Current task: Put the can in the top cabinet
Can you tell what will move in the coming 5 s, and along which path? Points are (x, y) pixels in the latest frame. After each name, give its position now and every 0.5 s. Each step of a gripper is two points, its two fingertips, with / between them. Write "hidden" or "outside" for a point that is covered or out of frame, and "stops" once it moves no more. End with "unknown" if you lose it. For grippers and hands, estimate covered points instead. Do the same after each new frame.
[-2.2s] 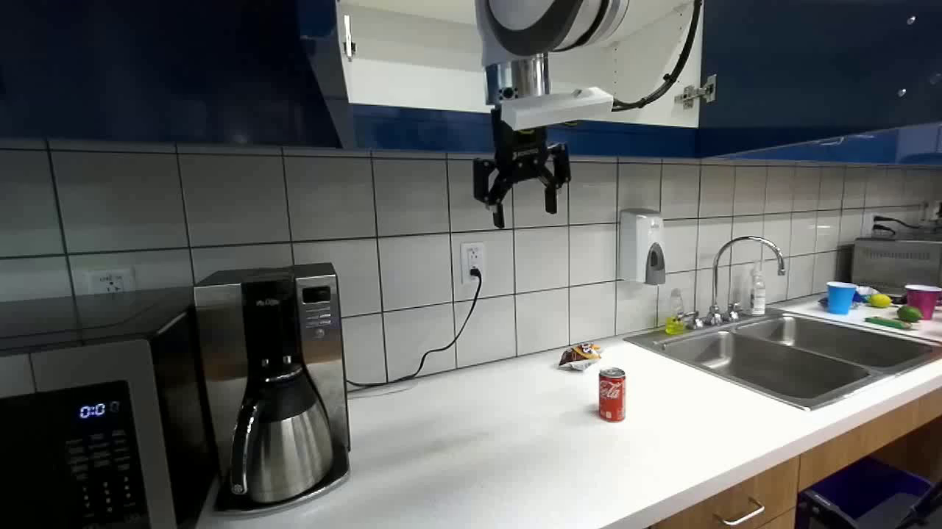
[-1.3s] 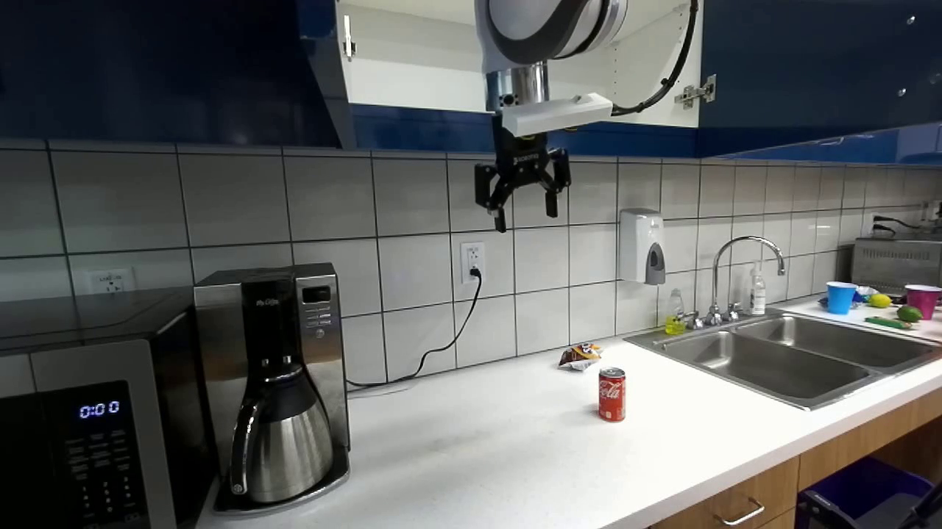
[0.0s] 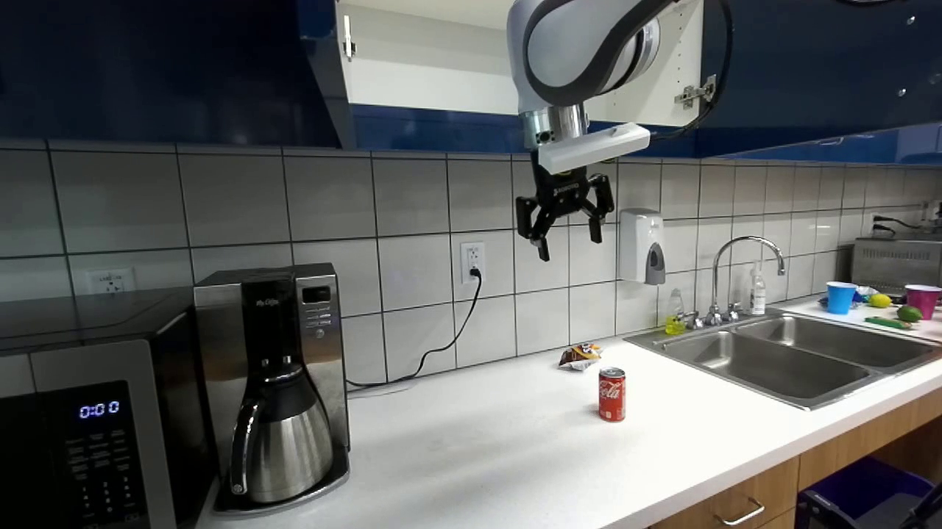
red Coca-Cola can: (612, 394) (612, 394) (612, 394) (612, 394) (612, 394) (612, 394) (612, 394) (612, 394) (611, 393) (600, 387) (577, 372)
gripper: (593, 241)/(547, 258) (643, 270)/(595, 291) (693, 314)/(648, 335) (673, 350)/(631, 370) (656, 364)/(616, 381) (658, 376)/(618, 392) (649, 382)/(612, 397) (635, 383)/(599, 398) (627, 382)/(591, 396) (618, 384)/(592, 393) (606, 381)/(581, 390)

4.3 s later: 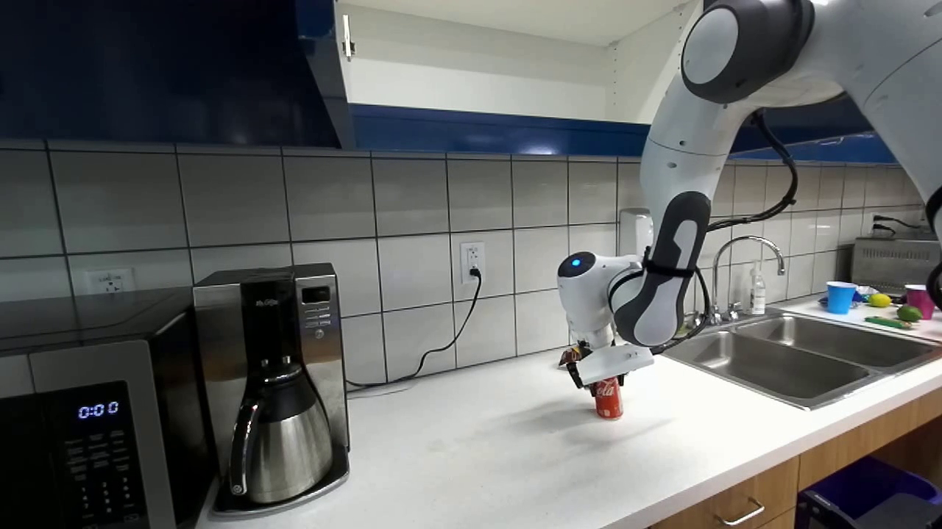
red Coca-Cola can: (608, 392) (585, 377) (561, 362) (543, 337) (540, 293) (540, 228) (529, 168) (513, 120) (501, 79) (498, 65) (498, 65)
gripper: (620, 384)/(594, 394) (614, 384)/(589, 393) (578, 361)/(552, 369) (552, 330)/(525, 339) (551, 289)/(523, 299) (553, 222)/(523, 233) (545, 161)/(513, 171) (529, 112)/(495, 120) (518, 74)/(484, 79) (514, 52)/(482, 57) (514, 58)/(483, 63)

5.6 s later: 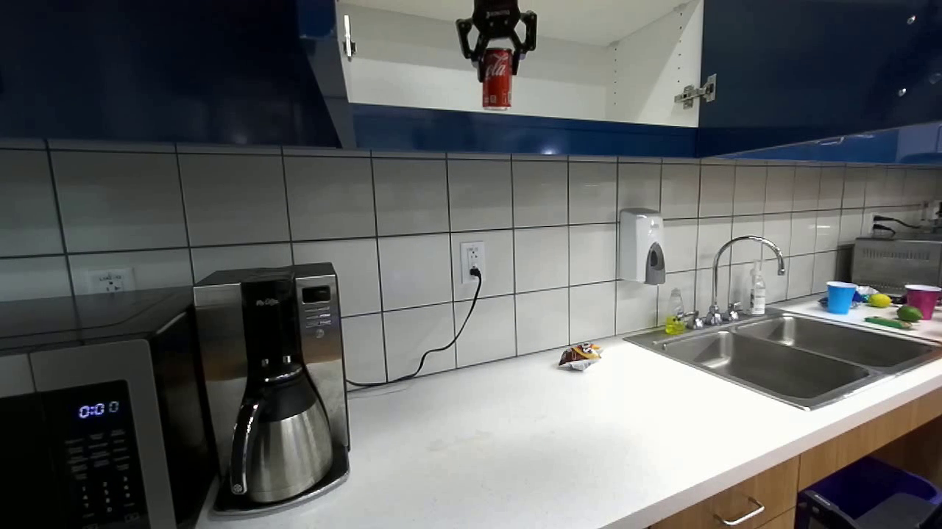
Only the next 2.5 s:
gripper: (513, 76)/(483, 81) (511, 84)/(482, 89) (515, 81)/(474, 87) (509, 64)/(466, 69) (515, 51)/(469, 55) (530, 61)/(480, 66)

